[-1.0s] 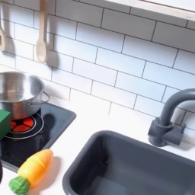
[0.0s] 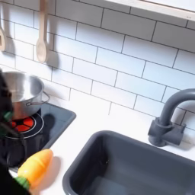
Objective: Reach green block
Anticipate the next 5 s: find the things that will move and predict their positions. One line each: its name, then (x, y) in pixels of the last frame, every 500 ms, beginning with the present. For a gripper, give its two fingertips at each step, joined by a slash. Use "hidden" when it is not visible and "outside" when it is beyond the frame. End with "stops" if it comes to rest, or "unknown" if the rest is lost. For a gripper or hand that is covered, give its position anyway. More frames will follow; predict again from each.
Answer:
black robot gripper: outside outside (10, 165)/(0, 154) (14, 151)/(0, 141) (13, 136)/(0, 126) (11, 126)/(0, 117) (9, 118)/(0, 109) (9, 113)/(0, 105) (6, 114)/(0, 105) (6, 118)/(0, 110) (12, 122)/(0, 113)

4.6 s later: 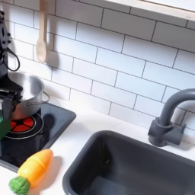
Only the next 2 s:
black robot gripper: (6, 119)/(0, 111) (13, 123)/(0, 114) (17, 126)/(0, 118) (17, 131)/(0, 123) (16, 137)/(0, 128)

